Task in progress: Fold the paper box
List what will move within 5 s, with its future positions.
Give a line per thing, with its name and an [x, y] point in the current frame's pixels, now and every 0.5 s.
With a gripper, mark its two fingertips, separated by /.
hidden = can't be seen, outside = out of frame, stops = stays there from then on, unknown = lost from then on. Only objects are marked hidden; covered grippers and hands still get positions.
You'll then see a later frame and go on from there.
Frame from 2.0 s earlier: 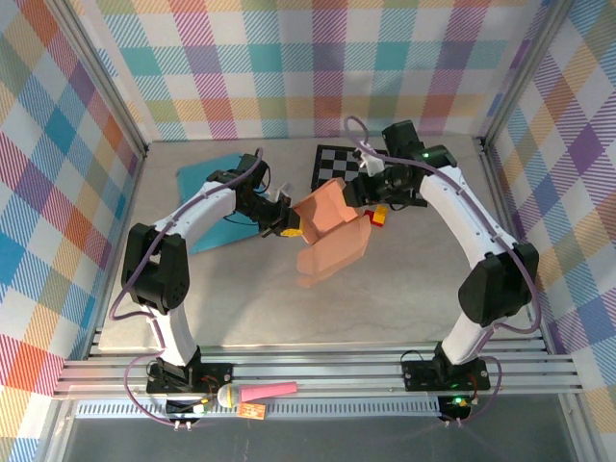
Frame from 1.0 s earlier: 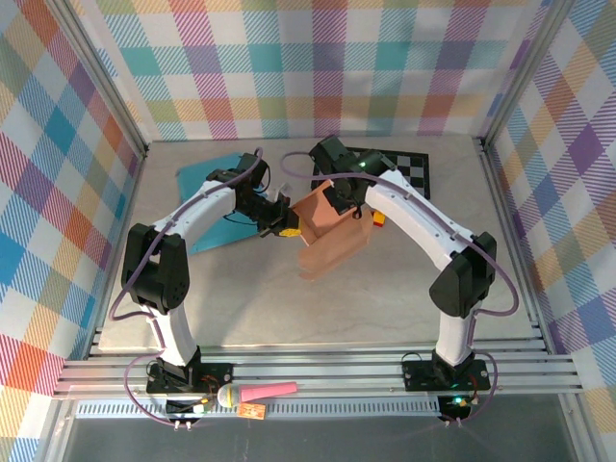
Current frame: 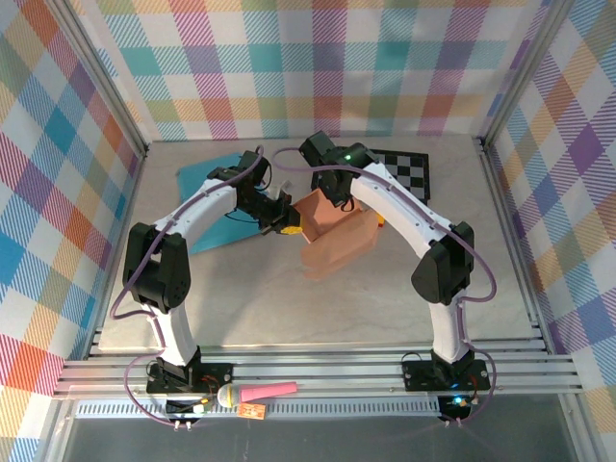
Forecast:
orange paper box: [334, 224] [334, 226] [333, 228] [334, 229] [334, 231] [325, 248] [321, 264] [322, 268] [322, 270] stops
robot's left gripper: [302, 230]/[302, 230] [303, 231]/[303, 231] [303, 232]/[303, 232] [304, 231]/[304, 230] [305, 230]/[305, 230] [295, 246]/[295, 246] [291, 264]/[294, 263] [293, 265]/[297, 264] [296, 266]/[296, 266] stops
robot's right gripper: [348, 187]/[350, 185] [348, 188]/[353, 185] [351, 203]/[361, 196] [356, 201]/[364, 195] [360, 201]/[361, 200] [350, 228]/[352, 228] [350, 254]/[351, 253] [350, 254]/[351, 254] stops

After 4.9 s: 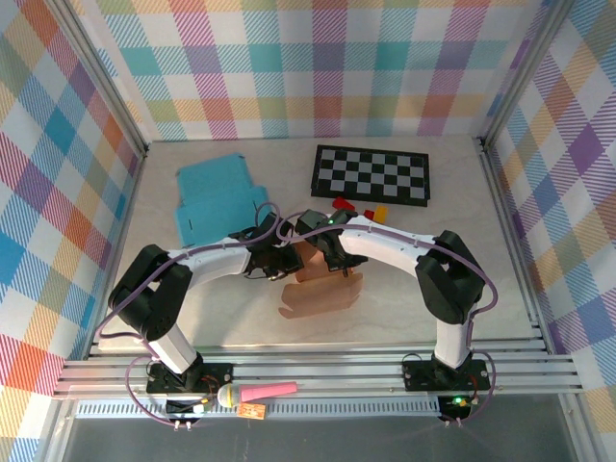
robot's left gripper: [295, 270]/[299, 268] [297, 272]/[301, 270] [299, 273]/[300, 273] [299, 275]/[302, 274] [301, 278]/[302, 278] [297, 276]/[298, 275] [281, 277]/[298, 273] [288, 274]/[303, 272] [286, 259]/[302, 255] [294, 258]/[304, 256] [299, 257]/[300, 257]

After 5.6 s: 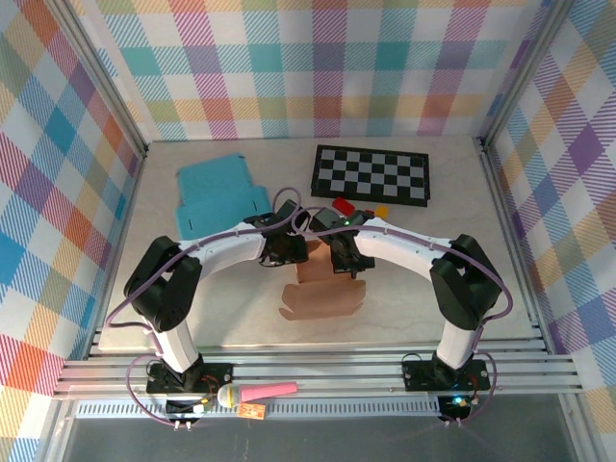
orange paper box: [323, 275] [323, 274] [322, 272] [326, 264] [327, 259] [321, 258] [316, 257] [318, 258] [324, 261] [334, 264] [344, 263]
robot's left gripper: [295, 257]/[302, 257] [298, 256]/[300, 256] [294, 252]/[312, 247] [272, 232]/[288, 224] [257, 271]/[265, 266] [285, 273]/[291, 268] [289, 260]/[295, 255] [289, 260]/[295, 255] [286, 261]/[295, 254] [271, 258]/[284, 251] [269, 258]/[284, 258]
robot's right gripper: [354, 265]/[355, 265] [352, 265]/[354, 265] [351, 269]/[353, 269] [352, 279]/[354, 279] [346, 289]/[347, 290] [319, 287]/[323, 296] [320, 252]/[333, 270] [292, 237]/[309, 240] [297, 241]/[299, 242] [324, 228]/[324, 229] [343, 224]/[343, 225]

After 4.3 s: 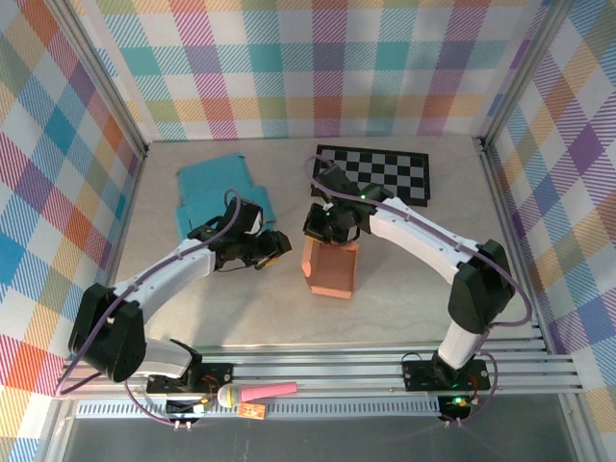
orange paper box: [330, 265] [340, 264] [349, 263] [356, 262] [349, 260] [342, 259] [332, 257] [315, 254] stops
robot's left gripper: [277, 258]/[289, 250] [265, 261]/[280, 257] [284, 259]/[299, 266] [307, 250]/[321, 260] [316, 251]/[322, 256] [320, 252]/[320, 252] [295, 245]/[295, 245] [281, 236]/[281, 236] [282, 232]/[285, 234] [281, 230]/[290, 235] [282, 229]/[296, 233]
robot's right gripper: [309, 235]/[310, 236] [340, 222]/[341, 223] [351, 228]/[352, 229] [356, 232]/[356, 232] [356, 231]/[356, 232] [353, 222]/[358, 233] [365, 193]/[388, 205] [346, 225]/[365, 223] [339, 230]/[354, 227] [334, 228]/[351, 228] [340, 200]/[359, 211]

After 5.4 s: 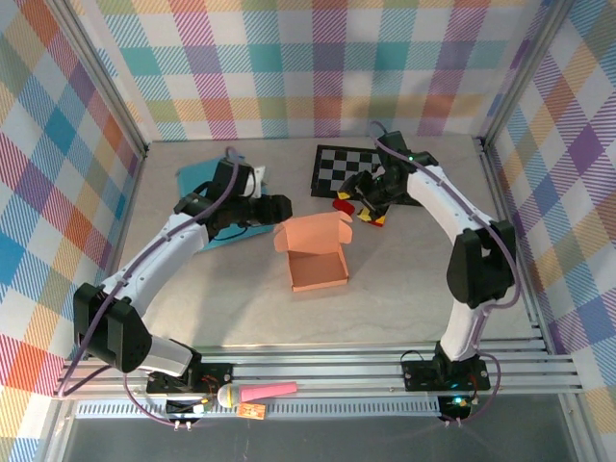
orange paper box: [316, 254] [316, 256] [315, 258] [314, 259] [314, 263] [311, 269] [311, 269] [311, 268] stops
robot's left gripper: [272, 213]/[289, 210] [259, 230]/[271, 218] [278, 241]/[289, 230] [280, 246]/[291, 234] [287, 246]/[298, 234] [278, 246]/[293, 232] [265, 255]/[281, 240] [273, 258]/[289, 242] [279, 260]/[294, 244] [284, 257]/[295, 244] [288, 256]/[295, 247]
robot's right gripper: [342, 198]/[357, 214] [338, 215]/[352, 230] [338, 226]/[351, 240] [333, 229]/[345, 243] [330, 229]/[341, 242] [330, 235]/[341, 248] [330, 234]/[341, 248] [329, 234]/[340, 248] [326, 234]/[337, 248] [325, 236]/[335, 247] [329, 242]/[339, 251]

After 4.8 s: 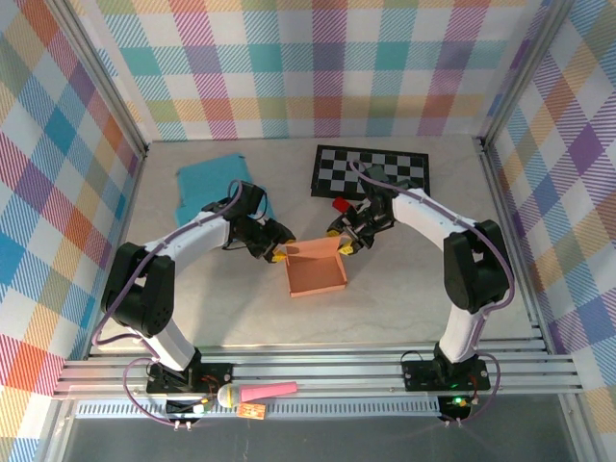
orange paper box: [315, 266] [318, 274] [322, 276] [325, 277] [326, 278] [326, 280] [325, 282] [325, 280] [323, 277] [321, 274] [320, 270]
robot's left gripper: [286, 255]/[294, 246] [287, 262]/[295, 255] [283, 266]/[292, 261] [284, 269]/[294, 264] [286, 275]/[300, 269] [292, 281]/[303, 276] [296, 281]/[302, 278] [296, 278]/[300, 277] [297, 277]/[297, 277] [291, 278]/[293, 277] [285, 254]/[295, 252]
robot's right gripper: [328, 240]/[337, 250] [330, 250]/[340, 257] [336, 257]/[348, 262] [340, 265]/[351, 268] [344, 270]/[358, 272] [343, 272]/[364, 275] [344, 279]/[356, 281] [340, 273]/[359, 279] [337, 264]/[357, 275] [325, 259]/[338, 269] [323, 259]/[332, 269]

